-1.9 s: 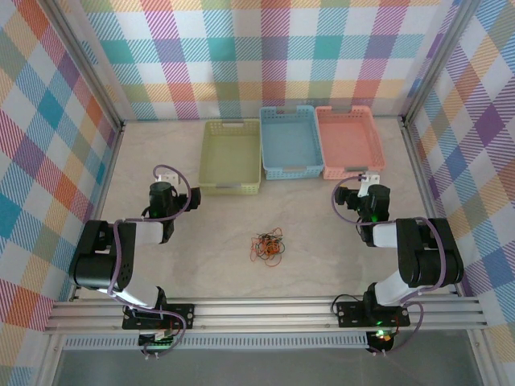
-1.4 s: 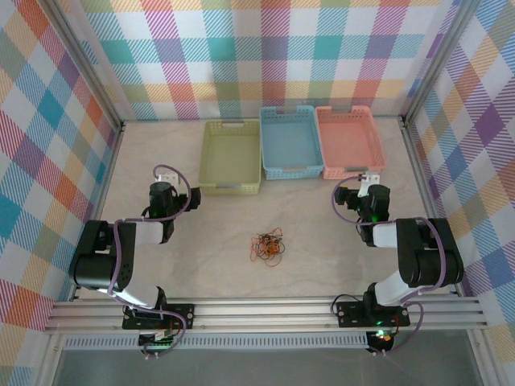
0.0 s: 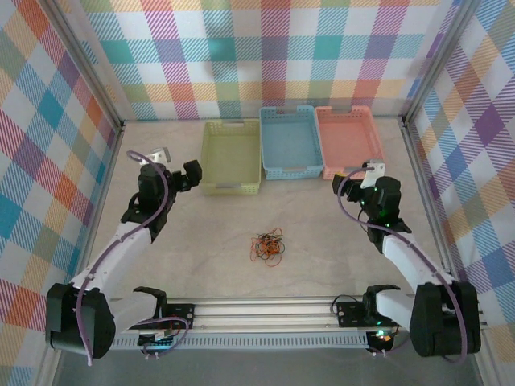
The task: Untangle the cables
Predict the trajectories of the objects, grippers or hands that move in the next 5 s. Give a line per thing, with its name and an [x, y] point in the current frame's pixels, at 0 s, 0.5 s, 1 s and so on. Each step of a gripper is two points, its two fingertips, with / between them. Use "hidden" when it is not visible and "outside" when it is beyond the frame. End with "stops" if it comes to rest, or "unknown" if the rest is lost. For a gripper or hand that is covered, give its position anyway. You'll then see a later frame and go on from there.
green plastic basket: [231, 156] [231, 156] [231, 156] [230, 149] stops
robot's left gripper: [166, 171]/[193, 163] [199, 195]/[221, 187] [226, 204]/[246, 198] [237, 183]/[256, 178] [227, 195]/[247, 190] [218, 219]/[238, 215] [217, 225]/[236, 221] [217, 225]/[236, 221] [229, 230]/[246, 228] [256, 234]/[269, 234] [263, 234]/[263, 234]
robot's right gripper: [339, 174]/[364, 173] [335, 175]/[355, 178] [328, 171]/[347, 176] [324, 175]/[343, 180] [294, 204]/[310, 204] [277, 238]/[287, 236] [277, 236]/[283, 235] [274, 233]/[278, 232] [274, 232]/[275, 232] stops

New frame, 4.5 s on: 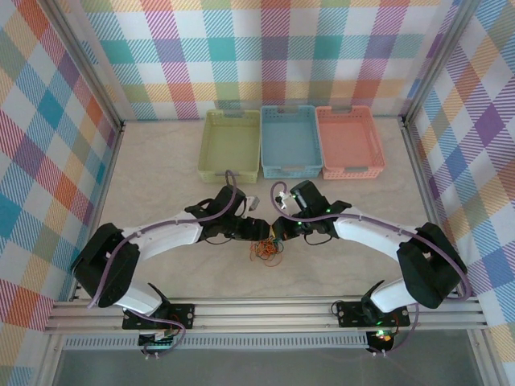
orange cable: [263, 244] [263, 244] [261, 241] [260, 239] [259, 238] [259, 237] [258, 234] [257, 233] [259, 231] [259, 229] [259, 226]
robot's left gripper: [255, 233]/[269, 234] [263, 234]/[263, 234] [259, 233]/[259, 233] [256, 229]/[256, 229] [253, 222]/[253, 222] [254, 220]/[254, 220] [254, 216]/[255, 216] [255, 216]/[255, 216] [259, 210]/[259, 210] [260, 210]/[260, 210] [259, 206]/[259, 206]
robot's right gripper: [273, 231]/[273, 231] [273, 231]/[273, 231] [272, 231]/[275, 230] [270, 235]/[276, 234] [270, 235]/[276, 233] [264, 230]/[270, 224] [258, 231]/[260, 218] [251, 243]/[252, 229] [249, 243]/[249, 232] [250, 240]/[250, 232] [247, 234]/[247, 228]

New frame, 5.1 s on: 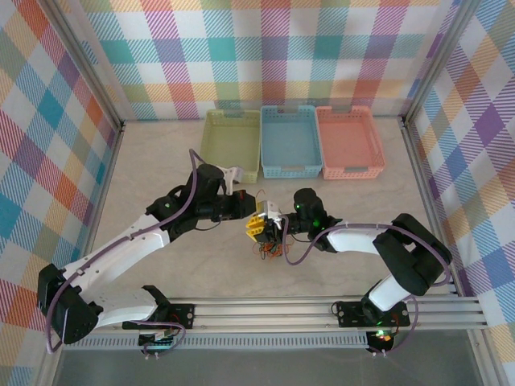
orange cable: [259, 225] [259, 218] [258, 212] [255, 207] [244, 206] [231, 204] [234, 209] [255, 191] [266, 180] [262, 173] [257, 166]
orange cable: [272, 249] [275, 244] [276, 243] [273, 246] [263, 252] [256, 250] [246, 256] [252, 250] [257, 244] [256, 242] [256, 240]
black cable: [268, 244] [269, 238] [270, 236] [267, 237] [257, 239] [244, 240] [233, 253] [245, 238] [259, 231] [259, 226] [260, 222]
green cable: [268, 243] [268, 238] [268, 237] [265, 239] [254, 242] [241, 243] [229, 257] [241, 241] [257, 232] [257, 228] [257, 224]
robot's left gripper: [258, 205]/[259, 205] [261, 191]/[261, 191] [259, 183]/[259, 183] [251, 176]/[251, 176] [229, 168]/[229, 168] [214, 159]/[215, 159] [238, 158]/[239, 158] [270, 127]/[270, 127] [278, 125]/[279, 125] [272, 111]/[272, 111] [260, 104]/[260, 104]
robot's right gripper: [247, 233]/[247, 227] [248, 237]/[248, 232] [249, 238]/[249, 233] [249, 236]/[249, 232] [250, 234]/[251, 231] [251, 232]/[252, 229] [250, 238]/[251, 226] [247, 238]/[247, 222] [247, 226]/[248, 218] [250, 218]/[252, 213] [255, 215]/[258, 210]

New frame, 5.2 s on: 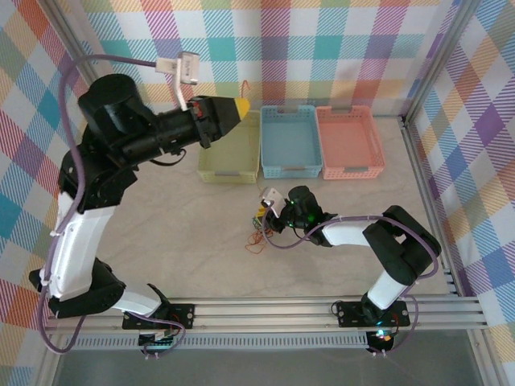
orange cable: [253, 165] [225, 178] [209, 217] [213, 239] [217, 242] [217, 242] [218, 242] [219, 244] [225, 239] [232, 222] [236, 212]
robot's left gripper: [248, 103]/[248, 103] [194, 123]/[195, 123] [172, 194]/[174, 193] [182, 206]/[205, 198] [219, 222]/[240, 220] [219, 225]/[238, 223] [222, 230]/[238, 228] [228, 233]/[234, 233] [233, 231]/[233, 231] [235, 204]/[235, 204] [237, 194]/[237, 194]

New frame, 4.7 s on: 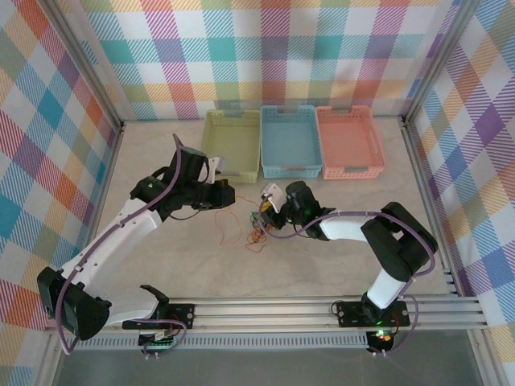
orange cable: [234, 216] [237, 209] [234, 191] [225, 166] [215, 146] [219, 136] [230, 144] [235, 145] stops
robot's left gripper: [235, 197]/[235, 197] [240, 188]/[241, 188] [228, 159]/[229, 159] [205, 127]/[205, 127] [201, 115]/[201, 115] [208, 100]/[208, 100] [228, 116]/[229, 115] [214, 141]/[230, 132] [231, 200]/[247, 195] [241, 210]/[251, 207] [247, 210]/[258, 209]
robot's right gripper: [261, 211]/[263, 208] [260, 211]/[263, 208] [261, 211]/[263, 208] [261, 212]/[264, 209] [261, 212]/[264, 209] [261, 212]/[264, 209] [261, 212]/[264, 209] [261, 211]/[263, 208] [266, 204]/[267, 203] [267, 201]/[268, 201] [266, 198]/[266, 198]

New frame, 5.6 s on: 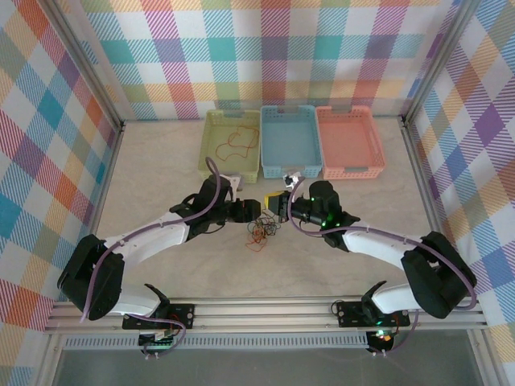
orange cable: [257, 236] [257, 237] [256, 238] [256, 238] [252, 234] [248, 231] [245, 228] [243, 223] stops
black cable: [266, 224] [265, 225] [264, 225] [263, 225] [259, 220] [257, 217] [263, 219] [274, 223] [281, 227] stops
green cable: [262, 226] [260, 228] [258, 229] [257, 229] [254, 223] [249, 217] stops
robot's left gripper: [246, 208]/[260, 208] [255, 209]/[269, 213] [254, 208]/[265, 210] [249, 206]/[261, 208] [247, 206]/[257, 207] [243, 206]/[255, 207] [233, 207]/[247, 207] [227, 208]/[239, 206] [231, 209]/[243, 206] [245, 200]/[259, 206] [262, 198]/[277, 208]
robot's right gripper: [265, 198]/[265, 198] [262, 196]/[262, 196] [256, 197]/[256, 197] [254, 198]/[255, 198] [253, 201]/[253, 201] [255, 210]/[255, 210] [255, 211]/[255, 211] [287, 194]/[288, 194] [289, 197]/[289, 197] [286, 202]/[286, 202] [299, 195]/[299, 194]

